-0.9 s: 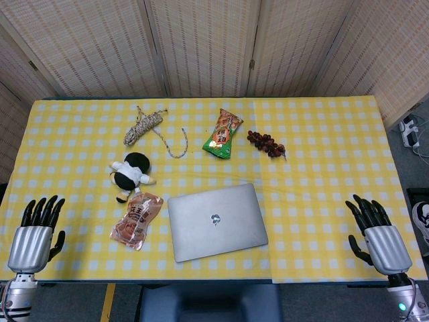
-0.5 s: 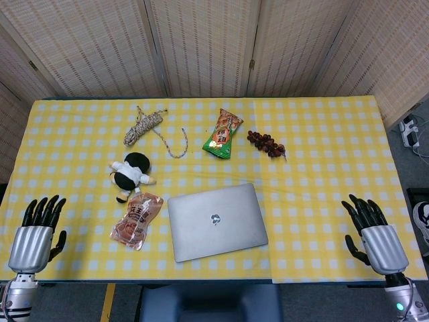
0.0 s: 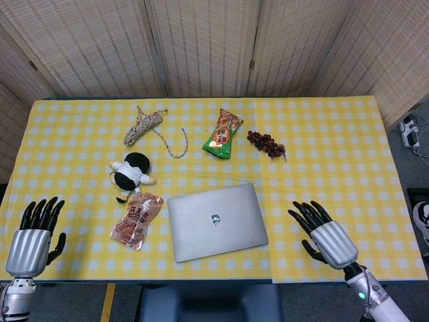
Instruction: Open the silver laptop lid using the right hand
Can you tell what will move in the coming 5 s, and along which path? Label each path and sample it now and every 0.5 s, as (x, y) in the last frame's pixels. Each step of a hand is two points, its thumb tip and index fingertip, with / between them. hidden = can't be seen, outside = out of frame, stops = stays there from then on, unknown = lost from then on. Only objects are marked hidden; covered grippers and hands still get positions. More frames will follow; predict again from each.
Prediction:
silver laptop: (217, 222) (217, 222) (217, 222) (217, 222) (217, 221) (217, 218) (217, 216) (215, 211) (213, 205) (208, 199) (207, 197)
left robot hand: (63, 233)/(64, 201) (62, 236)/(62, 203) (62, 237)/(63, 204) (62, 237)/(63, 205) (62, 237)/(62, 205) (62, 237)/(63, 205) (62, 237)/(64, 205) (62, 237)/(63, 205) (72, 233)/(74, 201) (93, 236)/(101, 211) (125, 241)/(139, 218)
right robot hand: (303, 241)/(288, 211) (237, 250)/(215, 227) (222, 254)/(199, 232) (222, 254)/(199, 232) (219, 252)/(196, 231) (220, 250)/(197, 228) (220, 247)/(197, 226) (217, 242)/(197, 225) (211, 235)/(192, 219) (200, 220)/(183, 203) (197, 215)/(180, 197)

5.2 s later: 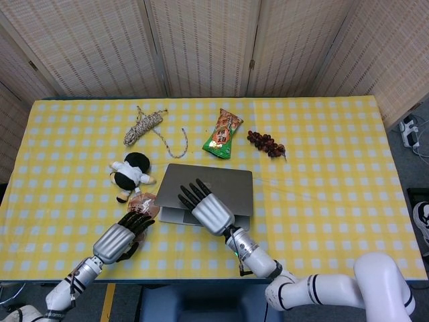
silver laptop: (206, 196) (206, 195) (206, 193) (206, 190) (206, 189) (205, 184) (204, 177) (204, 173) stops
left robot hand: (137, 243)/(154, 221) (149, 241)/(167, 221) (151, 240)/(168, 221) (152, 240)/(169, 221) (152, 240)/(169, 221) (153, 240)/(169, 222) (153, 241)/(170, 222) (153, 241)/(170, 222) (153, 240)/(170, 221) (143, 233)/(160, 212) (114, 223)/(127, 198)
right robot hand: (195, 213)/(178, 195) (196, 212)/(180, 194) (196, 211)/(180, 193) (199, 199)/(184, 180) (205, 176)/(191, 155) (210, 153)/(198, 130) (215, 137)/(206, 113) (220, 129)/(215, 102) (222, 130)/(215, 104) (242, 144)/(230, 118) (300, 170)/(288, 141)

